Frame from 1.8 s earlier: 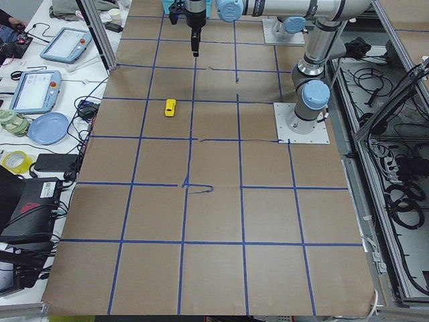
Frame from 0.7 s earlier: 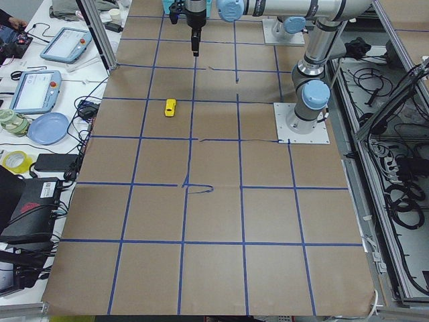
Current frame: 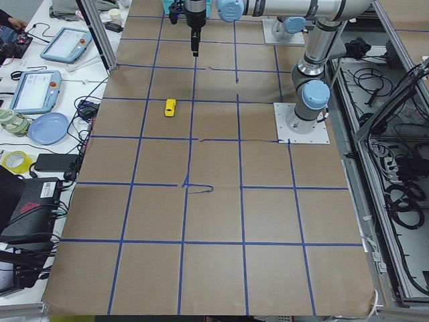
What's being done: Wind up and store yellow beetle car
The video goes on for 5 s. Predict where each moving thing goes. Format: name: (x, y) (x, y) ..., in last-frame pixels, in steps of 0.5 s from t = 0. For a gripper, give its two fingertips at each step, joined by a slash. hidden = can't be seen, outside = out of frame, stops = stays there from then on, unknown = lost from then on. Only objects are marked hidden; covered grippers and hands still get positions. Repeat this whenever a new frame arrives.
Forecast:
robot's left gripper: (196, 57)/(198, 43) (196, 57)/(198, 43) (196, 57)/(198, 43) (196, 57)/(197, 43) (196, 58)/(197, 44) (186, 72)/(186, 58) (182, 91)/(171, 79) (184, 99)/(166, 94) (177, 105)/(160, 103) stops

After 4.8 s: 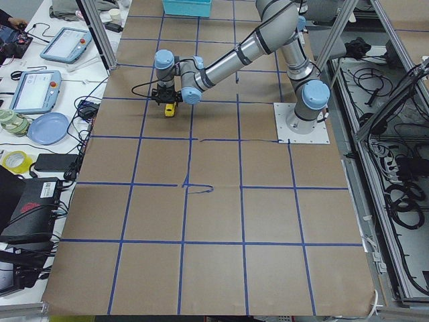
yellow beetle toy car: (170, 107) (169, 107) (168, 107) (168, 98) (169, 88) (170, 89) (168, 93) (166, 98) (164, 108) (163, 114) (162, 120)
robot's left gripper: (177, 105)/(160, 104) (177, 106)/(161, 106) (174, 107)/(164, 107) (171, 101)/(163, 101) (173, 84)/(166, 83) (175, 87)/(167, 85) (172, 91)/(165, 90) (171, 97)/(163, 96) (169, 105)/(161, 104) (168, 113)/(160, 112) (167, 119)/(159, 118)

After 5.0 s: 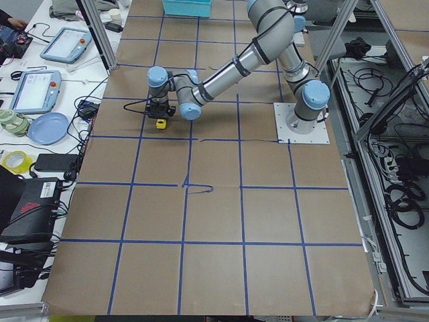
robot's left gripper: (167, 119)/(159, 118) (167, 124)/(158, 123) (166, 124)/(158, 124) (168, 116)/(153, 115) (166, 106)/(152, 99) (167, 93)/(156, 82) (171, 83)/(162, 71) (178, 65)/(173, 52) (186, 63)/(183, 49) (192, 66)/(193, 54) (197, 65)/(197, 52)
robot's right gripper: outside outside outside outside outside outside outside outside outside (175, 7)/(163, 4) (176, 17)/(163, 15)

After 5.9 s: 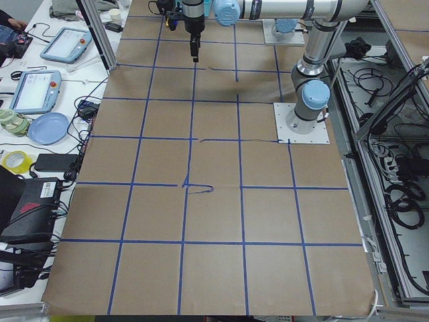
robot's right gripper: (174, 23)/(167, 22) (173, 12)/(166, 10) outside outside (185, 1)/(179, 0) outside outside outside outside outside outside

